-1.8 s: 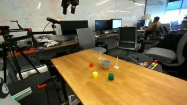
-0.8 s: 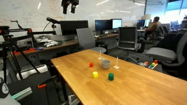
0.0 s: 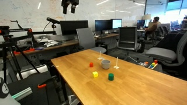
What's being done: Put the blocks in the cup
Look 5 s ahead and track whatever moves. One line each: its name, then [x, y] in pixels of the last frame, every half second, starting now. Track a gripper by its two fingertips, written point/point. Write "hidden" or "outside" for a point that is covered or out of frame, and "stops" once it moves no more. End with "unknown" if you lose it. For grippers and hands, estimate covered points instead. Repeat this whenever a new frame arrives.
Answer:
gripper: [73, 13]/[65, 14] [73, 13]/[65, 14] [81, 20]/[72, 22] [88, 36]/[80, 37] [89, 45]/[81, 46] [90, 45]/[82, 46] [94, 48]/[87, 47] [95, 54]/[88, 53] [95, 55]/[88, 54] [95, 55]/[87, 54] [97, 58]/[88, 58]

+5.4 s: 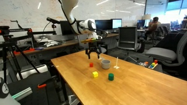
red cube block: [91, 65] [91, 65] [91, 65] [91, 65] [91, 65] [91, 65] [91, 65] [91, 65] [91, 65] [93, 65] [96, 61]
gripper: [99, 59]/[90, 59] [96, 57]/[88, 57] [95, 59]/[88, 59] [96, 61]/[88, 61] [97, 62]/[89, 62] [96, 62]/[88, 61] [95, 62]/[88, 61] [96, 63]/[88, 62] [97, 66]/[90, 65] [96, 67]/[92, 66] [96, 65]/[94, 65]

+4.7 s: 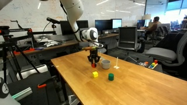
red cube block: [93, 65] [97, 58] [100, 51] [104, 51] [103, 55] [102, 59] [103, 58] [104, 58] hidden hidden hidden
gripper: [96, 67]/[93, 66] [97, 63]/[95, 63] [102, 52]/[99, 52] [106, 53]/[104, 53] [105, 57]/[102, 57] [104, 61]/[102, 61] [104, 62]/[102, 62] [107, 58]/[104, 58] [107, 60]/[103, 60] [109, 59]/[102, 58] [106, 59]/[99, 58]

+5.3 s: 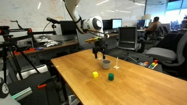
yellow cube block: [95, 74] [95, 74] [95, 74] [95, 74] [95, 74] [95, 74] [96, 74] [97, 74] [100, 67] [103, 59] [105, 56]
gripper: [104, 59]/[97, 59] [103, 54]/[95, 54] [103, 63]/[94, 63] [102, 63]/[94, 63] [98, 69]/[89, 69] [98, 75]/[90, 74] [99, 76]/[93, 75] [98, 76]/[95, 75] [101, 70]/[98, 70] [106, 56]/[103, 56] [106, 57]/[104, 57]

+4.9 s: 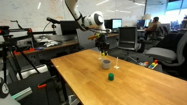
yellow cube block: [105, 54] [104, 60] [105, 61] [104, 62] stops
gripper: [106, 55]/[104, 55] [105, 62]/[103, 62] [106, 61]/[104, 61] [107, 61]/[104, 61] [108, 61]/[101, 60] [110, 59]/[103, 58] [111, 61]/[104, 60] [113, 71]/[103, 70] [112, 72]/[100, 71] [114, 68]/[102, 69] [114, 70]/[101, 71]

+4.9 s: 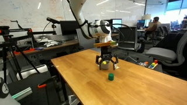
green cylinder block: [111, 77] [111, 77] [111, 77] [112, 77] [113, 76] [113, 66] [109, 54] [106, 53] [106, 57] [106, 60] [106, 62]
gripper: [114, 70]/[101, 70] [116, 70]/[104, 71] [117, 76]/[104, 75] [117, 78]/[108, 78] [117, 77]/[111, 77] [117, 67]/[112, 68] [112, 54]/[107, 54] [108, 54]/[104, 55] [108, 59]/[103, 60] [109, 60]/[104, 60] [111, 59]/[102, 59]

